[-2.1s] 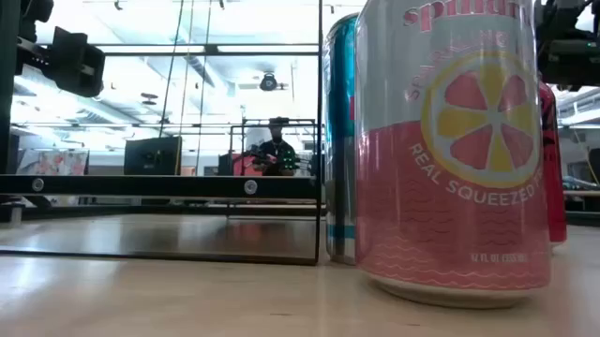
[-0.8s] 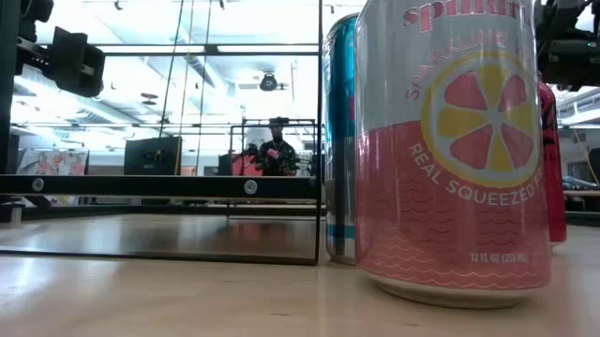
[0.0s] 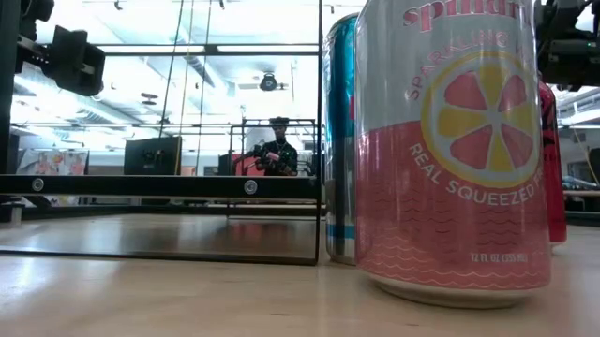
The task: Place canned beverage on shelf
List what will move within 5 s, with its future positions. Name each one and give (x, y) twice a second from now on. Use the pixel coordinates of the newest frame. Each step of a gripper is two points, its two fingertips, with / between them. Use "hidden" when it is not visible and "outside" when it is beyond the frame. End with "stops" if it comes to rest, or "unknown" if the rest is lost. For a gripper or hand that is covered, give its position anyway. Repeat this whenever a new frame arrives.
robot's left gripper: (84, 35)/outside outside outside (141, 32)/outside (192, 19)/outside (252, 2)/outside (318, 15)/outside (381, 77)/(413, 45) (403, 95)/(439, 65) (404, 104)/(438, 79) (399, 128)/(439, 105)
robot's right gripper: (470, 24)/(459, 68) (470, 24)/(459, 68) (471, 18)/(460, 62) (475, 4)/(464, 52) (475, 3)/(463, 51) (471, 15)/(454, 61) (462, 24)/(449, 65) (476, 25)/(458, 60) (492, 26)/(469, 58) stops

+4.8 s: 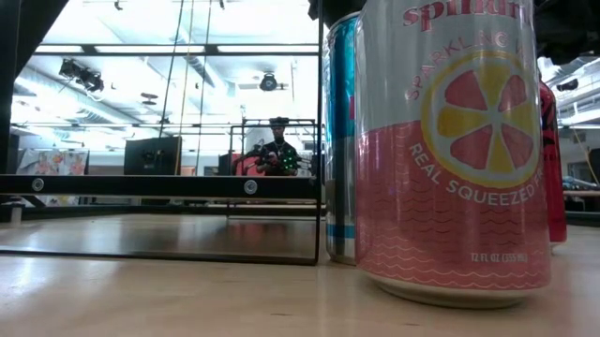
red Fanta can: hidden hidden hidden hidden (324, 132) (309, 120) (275, 120) (252, 138) (241, 154) (246, 154) (247, 154)
robot's left gripper: (398, 109)/(435, 81) (393, 142)/(432, 123) (394, 145)/(426, 126) (389, 119)/(419, 97) (351, 102)/(377, 85) (313, 97)/(331, 91) (279, 109)/(298, 105) (247, 130)/(272, 123) (240, 140)/(264, 133) (241, 136)/(271, 127) (259, 96)/(286, 85)
robot's right gripper: (492, 25)/(470, 58) (492, 25)/(469, 58) (492, 26)/(469, 59) (492, 25)/(469, 59) (492, 24)/(469, 58) (495, 22)/(470, 57) (498, 19)/(471, 57) (496, 15)/(468, 54) (495, 13)/(467, 53) stops

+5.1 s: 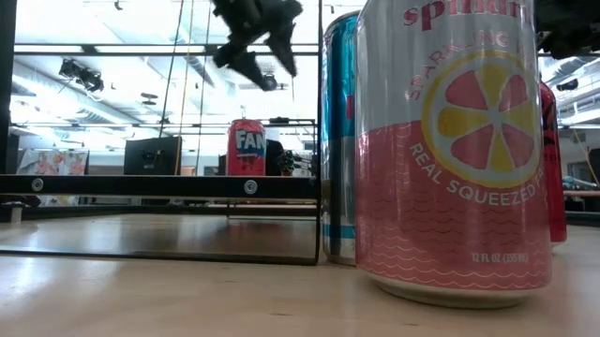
robot's left gripper: (271, 88)/(297, 74) (322, 88)/(351, 63) (327, 56)/(344, 33) (325, 66)/(335, 35) (342, 67)/(352, 28) (375, 51)/outside (399, 85)/(431, 56) (433, 113)/(471, 89) (435, 136)/(472, 125) (428, 152)/(460, 141) (424, 147)/(453, 137)
robot's right gripper: (495, 9)/(466, 50) (494, 11)/(466, 51) (480, 21)/(458, 52) (463, 44)/(450, 69) (452, 54)/(443, 74) (450, 62)/(442, 81) (454, 69)/(450, 85) (459, 85)/(457, 98) stops

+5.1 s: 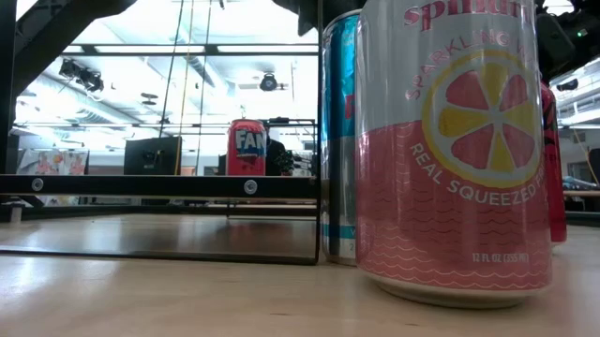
red Fanta can: hidden hidden hidden hidden (336, 125) (322, 109) (306, 137) (308, 142) (315, 140) (308, 145) (304, 149)
robot's left gripper: (421, 143)/(449, 133) (410, 129)/(436, 117) (376, 93)/(400, 85) (354, 82)/(376, 81) (342, 85)/(367, 88) (313, 87)/(341, 85) (292, 123)/(324, 118) (290, 127)/(323, 120) (298, 124)/(331, 115) (290, 131)/(324, 125) (289, 130)/(322, 125)
robot's right gripper: (461, 86)/(458, 99) (460, 85)/(458, 99) (462, 85)/(458, 99) (472, 74)/(462, 92) (489, 64)/(473, 90) (492, 49)/(473, 73) outside outside/(479, 10) outside/(479, 9) outside/(478, 4) outside/(478, 2)

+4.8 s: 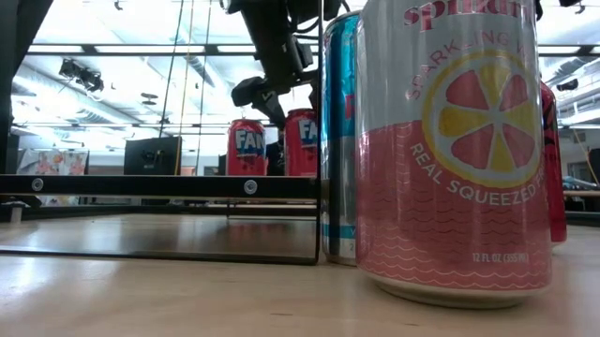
robot's left gripper: (290, 130)/(322, 125) (291, 138)/(324, 134) (296, 141)/(329, 137) (293, 144)/(332, 139) (295, 142)/(335, 136) (298, 134)/(337, 126) (300, 115)/(338, 106) (318, 57)/(357, 45) (354, 21)/outside (370, 13)/outside (378, 56)/(421, 6)

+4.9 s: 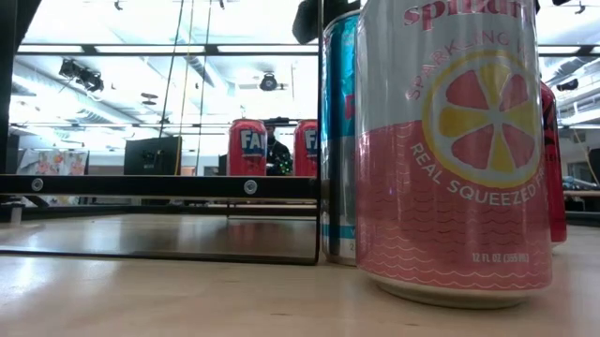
robot's left gripper: (380, 58)/(423, 8) (382, 54)/(427, 1) (394, 71)/(425, 33) (393, 99)/(427, 68) (374, 118)/(402, 90) (362, 129)/(383, 103) (364, 126)/(382, 103) (365, 127)/(383, 105) (364, 127)/(381, 107) (369, 113)/(384, 92) (372, 117)/(389, 97)

